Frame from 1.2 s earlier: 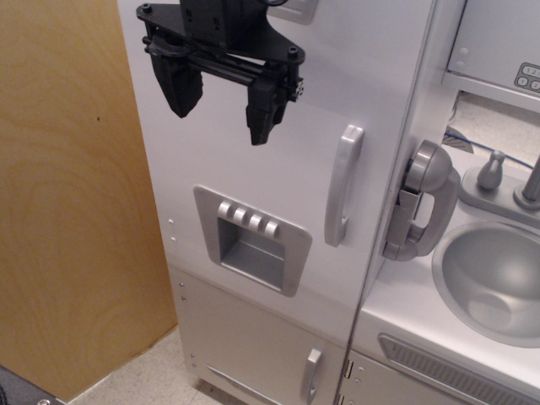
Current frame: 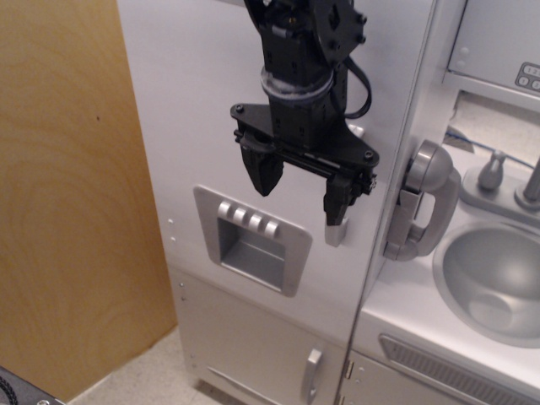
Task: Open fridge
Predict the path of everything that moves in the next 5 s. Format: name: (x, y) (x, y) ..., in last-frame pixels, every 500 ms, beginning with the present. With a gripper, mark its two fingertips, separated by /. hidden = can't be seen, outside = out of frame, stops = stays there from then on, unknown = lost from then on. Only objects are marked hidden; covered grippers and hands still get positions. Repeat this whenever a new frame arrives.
white upper fridge door with handle: (269, 145) (269, 145) (269, 145) (269, 145) (266, 148) (254, 156) (245, 161) (245, 161) (244, 162) (234, 165) (192, 171)
black robot gripper: (265, 196)/(334, 224) (277, 188)/(342, 218) (284, 177)/(348, 204) (298, 174)/(351, 196) (306, 188)/(338, 202) (283, 212)/(311, 229) (268, 245)/(318, 282) (327, 260)/(396, 311) (369, 235)/(443, 282) (341, 190)/(416, 228) (248, 195)/(319, 235)

